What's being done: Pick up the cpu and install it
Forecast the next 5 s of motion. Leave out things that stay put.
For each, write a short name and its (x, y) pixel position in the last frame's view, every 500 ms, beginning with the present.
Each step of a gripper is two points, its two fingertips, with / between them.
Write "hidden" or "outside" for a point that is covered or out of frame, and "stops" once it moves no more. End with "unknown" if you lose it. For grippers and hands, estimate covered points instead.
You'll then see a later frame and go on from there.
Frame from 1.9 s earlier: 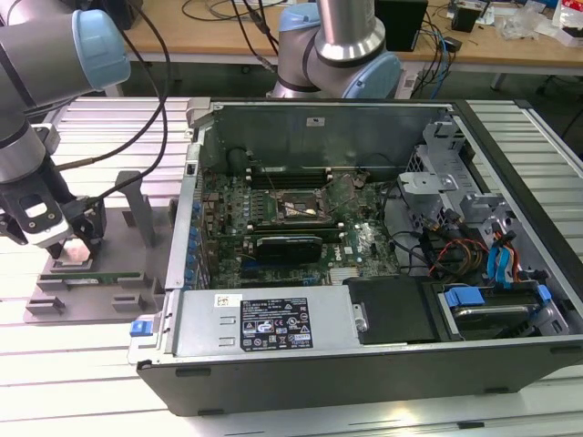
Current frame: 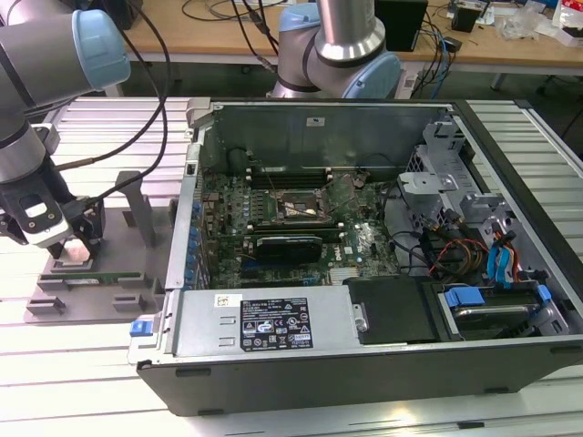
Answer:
square silver CPU: (75, 252) (74, 251) (72, 248) (70, 245) (68, 242) (67, 239) (64, 236) (62, 233) (59, 229) (56, 225) (53, 220)
gripper: (97, 252)/(66, 255) (96, 251)/(65, 254) (94, 247)/(63, 251) (93, 245)/(61, 248) (92, 243)/(60, 247) (90, 240)/(58, 243) (88, 237)/(55, 240) (87, 235)/(54, 238) (84, 230)/(50, 233) (81, 225)/(47, 229) (78, 220)/(44, 223)

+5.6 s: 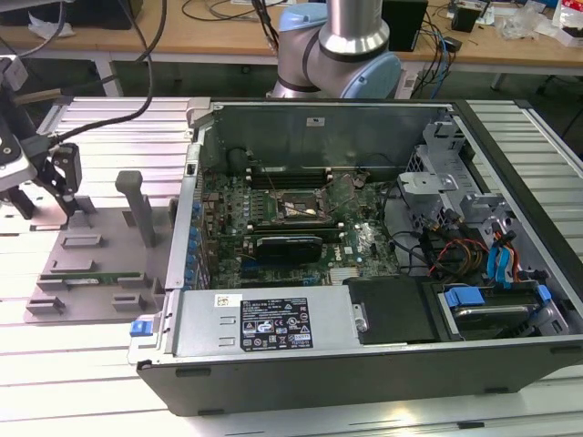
square silver CPU: (49, 215) (46, 210) (42, 204) (36, 197) (30, 187) (22, 175) (16, 165) (11, 156) (6, 148) (1, 139) (1, 137)
gripper: (74, 213)/(39, 217) (71, 209)/(36, 212) (68, 203)/(32, 206) (63, 195)/(27, 199) (58, 187)/(21, 190) (51, 175)/(12, 178) (46, 167)/(6, 170) (41, 158)/outside (36, 150)/outside (31, 141)/outside (29, 139)/outside

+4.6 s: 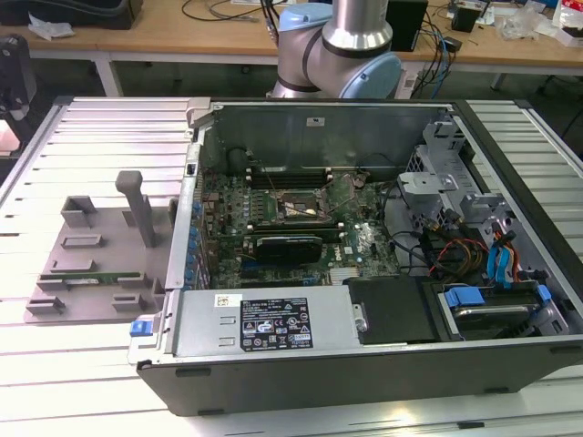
square silver CPU: (0, 137) (2, 137) (6, 137) (20, 137) (36, 137) (55, 137) (74, 137) (94, 137) (120, 137) (148, 137) (173, 137)
gripper: (30, 140)/outside (30, 139)/outside (35, 139)/outside (50, 139)/(7, 142) (66, 139)/(23, 142) (84, 139)/(42, 142) (106, 138)/(64, 141) (123, 138)/(82, 141) (144, 138)/(104, 141) (174, 138)/(134, 141) (198, 138)/(158, 141)

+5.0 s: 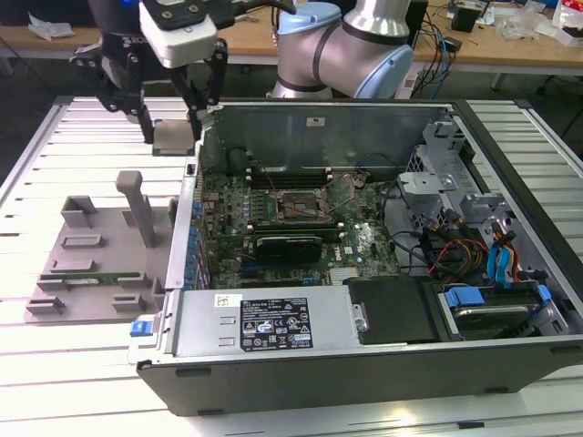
square silver CPU: (173, 137) (199, 137) (222, 138) (237, 139) (246, 142) (265, 146) (278, 149) (286, 152) (295, 154) (305, 155) (310, 158)
gripper: (198, 138)/(158, 141) (225, 138)/(186, 141) (242, 138)/(204, 141) (257, 139)/(219, 142) (266, 142)/(228, 145) (281, 145)/(244, 148) (296, 149)/(260, 152) (303, 151)/(267, 154) (309, 153)/(274, 156) (320, 154)/(286, 157) (326, 157)/(293, 160)

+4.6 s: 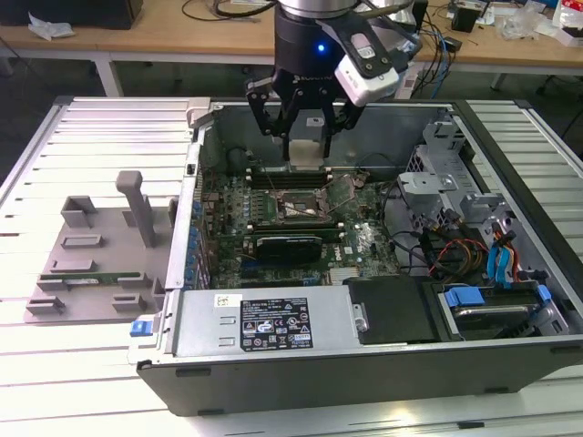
square silver CPU: (306, 155) (311, 158) (315, 161) (319, 168) stops
gripper: (321, 155)/(288, 158) (326, 157)/(293, 160) (329, 161)/(296, 163) (331, 164)/(299, 166) (336, 174)/(305, 177) (337, 173)/(305, 176) stops

